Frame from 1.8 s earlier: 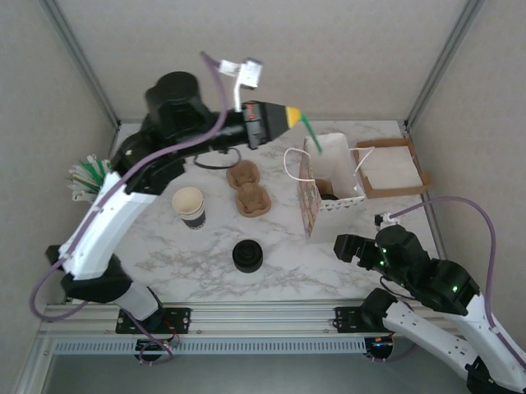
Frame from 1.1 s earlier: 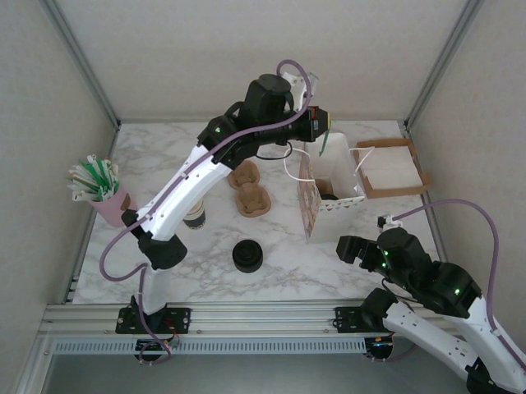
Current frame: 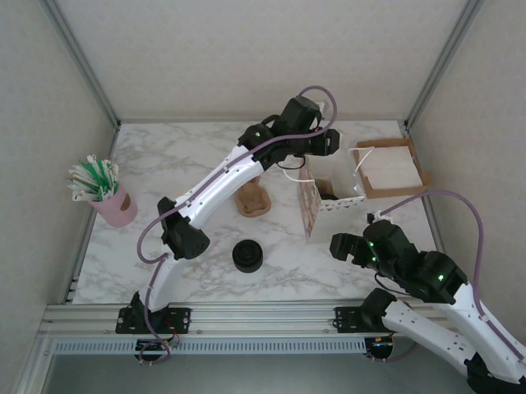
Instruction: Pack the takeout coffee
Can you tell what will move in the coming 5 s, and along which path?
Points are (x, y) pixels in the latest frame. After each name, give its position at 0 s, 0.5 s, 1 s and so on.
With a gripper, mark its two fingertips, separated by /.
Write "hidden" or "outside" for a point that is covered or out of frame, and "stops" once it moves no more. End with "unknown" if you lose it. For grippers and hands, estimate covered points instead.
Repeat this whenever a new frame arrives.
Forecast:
robot's left gripper: (322, 139)/(336, 140) (305, 134)/(330, 136) (270, 156)/(298, 161) (251, 187)/(276, 190) (254, 194)/(278, 193) (257, 180)/(282, 180) (257, 136)/(281, 132) (261, 136)/(283, 129) (264, 141)/(285, 135) (260, 148)/(281, 143) (259, 143)/(280, 138)
robot's right gripper: (336, 241)/(367, 247) (339, 235)/(370, 241) (345, 235)/(376, 243) (347, 243)/(377, 252) (344, 244)/(374, 255) (362, 221)/(395, 237) (376, 147)/(410, 164) (404, 129)/(424, 144) (381, 148)/(394, 157) (373, 159)/(385, 168) (374, 167)/(380, 172)

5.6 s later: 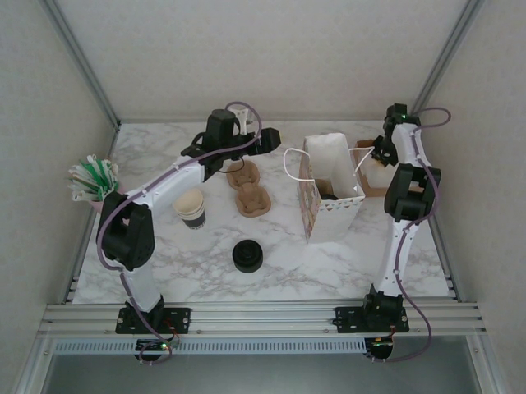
white paper napkin: (390, 167) (390, 157) (393, 133) (387, 104) (354, 105) (336, 127) (323, 146) (327, 156) (328, 156) (336, 158) (345, 161)
robot's left gripper: (258, 141)/(279, 137) (256, 141)/(277, 137) (250, 137)/(271, 134) (242, 140)/(263, 139) (239, 157)/(259, 157) (242, 164)/(261, 163) (254, 171)/(273, 170) (270, 171)/(285, 169) (285, 161)/(288, 161) stops
robot's right gripper: (379, 162)/(381, 163) (386, 153)/(386, 153) (394, 125)/(394, 125) (392, 111)/(392, 111) (346, 113)/(346, 113) (320, 132)/(320, 132) (333, 146)/(333, 146) (339, 157)/(339, 157) (341, 158)/(341, 158) (352, 161)/(352, 161) (358, 162)/(358, 162)

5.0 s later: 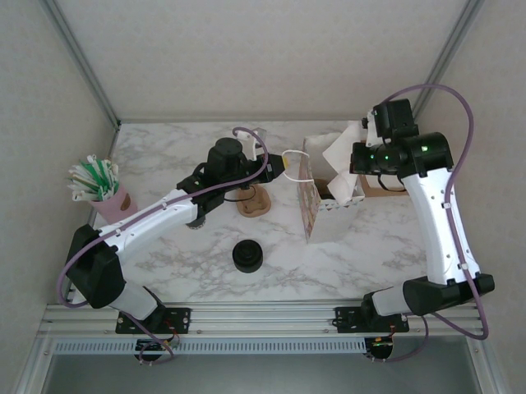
white paper napkin: (345, 161) (337, 163) (332, 166) stops
robot's left gripper: (286, 161)/(286, 161) (286, 161)/(286, 161) (286, 159)/(286, 159) (287, 160)/(287, 160) (288, 157)/(288, 157) (290, 155)/(290, 154) (289, 152)/(294, 151) (277, 147)/(295, 145) (243, 147)/(265, 146) (200, 181)/(224, 174) (170, 201)/(196, 189)
robot's right gripper: (358, 162)/(358, 162) (347, 160)/(347, 160) (343, 171)/(343, 171) (337, 179)/(337, 179) (330, 182)/(336, 181) (327, 178)/(340, 176) (331, 162)/(355, 162) (338, 157)/(375, 159) (365, 175)/(403, 179) (378, 205)/(413, 215) (371, 209)/(405, 218)

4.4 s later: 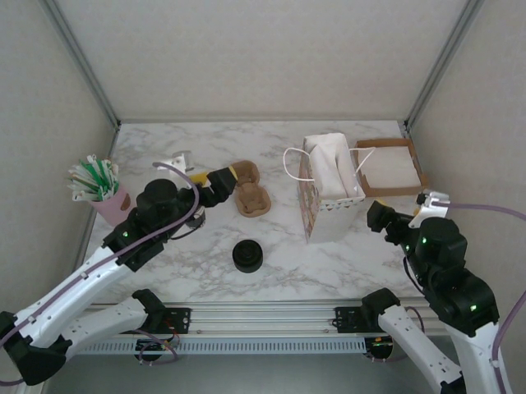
robot's left gripper: (207, 173)/(231, 168) (176, 200)/(202, 189) (153, 194)/(179, 177) (140, 165)/(165, 148) (137, 170)/(162, 155) (141, 190)/(166, 177) (141, 193)/(168, 182) (140, 197)/(167, 187) (134, 190)/(161, 180) (132, 192)/(158, 182) (136, 190)/(163, 183)
robot's right gripper: (379, 201)/(414, 210) (373, 210)/(406, 219) (367, 199)/(402, 208) (392, 183)/(422, 201) (394, 188)/(417, 211) (394, 193)/(415, 215) (387, 197)/(407, 217) (374, 195)/(396, 211) (361, 189)/(388, 199) (354, 189)/(381, 195) (352, 191)/(379, 196)

